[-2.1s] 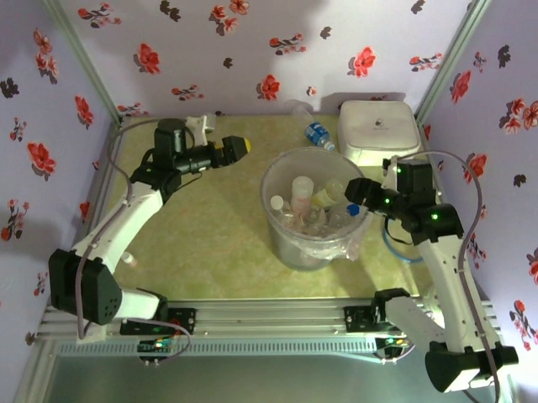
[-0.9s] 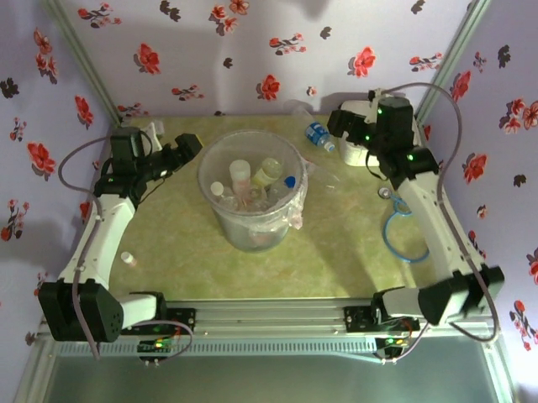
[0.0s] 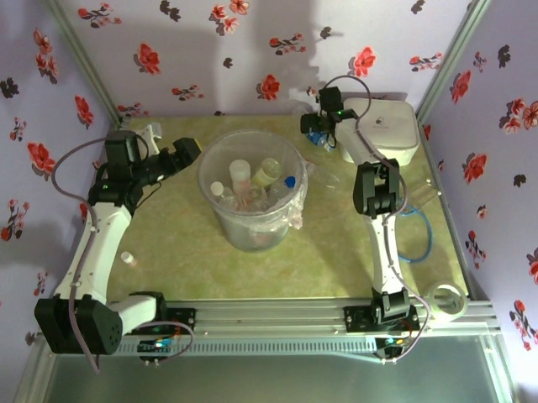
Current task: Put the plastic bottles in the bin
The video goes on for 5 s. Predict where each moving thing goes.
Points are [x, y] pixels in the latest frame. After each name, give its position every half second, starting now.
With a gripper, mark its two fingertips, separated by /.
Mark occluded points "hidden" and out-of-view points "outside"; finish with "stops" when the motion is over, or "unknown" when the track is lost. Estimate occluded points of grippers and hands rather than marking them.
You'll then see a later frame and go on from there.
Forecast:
clear bottle with blue label: [312, 128] [311, 128] [319, 106] [298, 102] [269, 104] [261, 115] [256, 128] [262, 150] [263, 162] [263, 165] [273, 153]
robot's left gripper: [181, 159]/[199, 146] [180, 159]/[199, 146] [168, 129]/[189, 117] [202, 88]/[219, 80] [241, 84]/[257, 76] [252, 89]/[262, 83] [244, 89]/[257, 86] [262, 118]/[278, 126] [264, 129]/[280, 138] [262, 142]/[278, 151] [260, 149]/[286, 166]
robot's right gripper: [307, 126]/[331, 126] [305, 143]/[323, 142] [314, 130]/[328, 129] [316, 99]/[334, 99] [268, 132]/[283, 127] [256, 144]/[271, 138] [256, 146]/[283, 137] [299, 137]/[327, 136] [300, 137]/[328, 137] [300, 137]/[328, 136] [299, 124]/[327, 124]

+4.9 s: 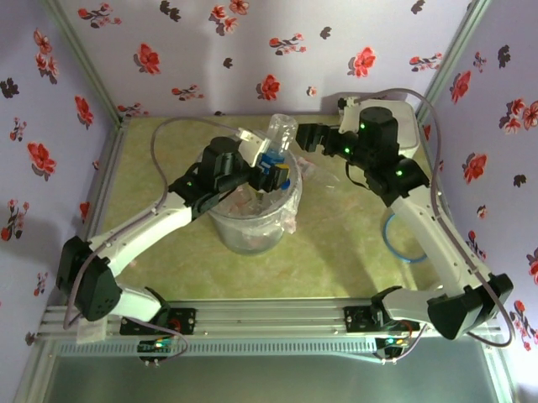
clear bottle with blue label: [274, 151] [270, 159] [269, 157] [268, 156] [254, 149] [227, 142] [229, 165] [232, 182] stops
clear bottle with white cap: [221, 202] [221, 202] [221, 202] [221, 202] [221, 202] [221, 202] [228, 210] [234, 217] stops
pink bottle with wide cap: [238, 188] [238, 188] [238, 188] [238, 188] [238, 188] [238, 189] [244, 191] [249, 191] stops
robot's left gripper: [261, 149]/[286, 166] [248, 133]/[275, 152] [186, 139]/[216, 140] [181, 154]/[209, 150] [178, 158]/[205, 151] [183, 165]/[202, 156] [186, 161]/[203, 153] stops
robot's right gripper: [301, 127]/[329, 127] [291, 110]/[312, 110] [260, 122]/[286, 119] [262, 133]/[277, 129] [256, 117]/[271, 111] [222, 124]/[235, 115] [220, 154]/[232, 143] [223, 170]/[234, 159] [227, 152]/[246, 137] [236, 165]/[245, 159] [274, 128]/[296, 118]

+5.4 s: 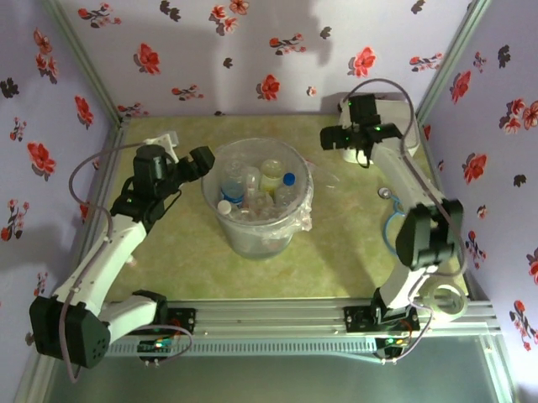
clear bottle with red and white label: [317, 173] [318, 172] [321, 167] [310, 150] [282, 125] [267, 155] [266, 171] [266, 171] [263, 173] [269, 176] [270, 180]
robot's left gripper: [189, 159]/[209, 151] [195, 159]/[217, 154] [197, 162]/[218, 156] [197, 162]/[219, 156] [200, 157]/[221, 152] stops
robot's right gripper: [327, 138]/[354, 135] [304, 171]/[329, 167] [304, 175]/[322, 174] [324, 149]/[339, 148] [282, 119]/[299, 114] [257, 167]/[275, 161] [254, 182]/[281, 172] [261, 173]/[278, 164] [257, 173]/[273, 167] [268, 169]/[284, 164] [259, 171]/[281, 164]

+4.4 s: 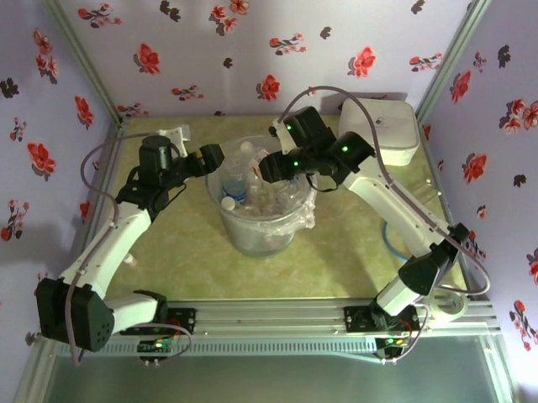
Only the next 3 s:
robot's left gripper: [201, 155]/[221, 149] [201, 155]/[221, 149] [194, 138]/[219, 133] [148, 160]/[179, 151] [138, 196]/[168, 188] [141, 189]/[170, 184] [139, 190]/[169, 184]
robot's right gripper: [265, 170]/[282, 164] [259, 172]/[278, 166] [295, 135]/[327, 132] [354, 163]/[387, 166] [360, 195]/[390, 198] [362, 185]/[391, 190] [368, 186]/[397, 193]

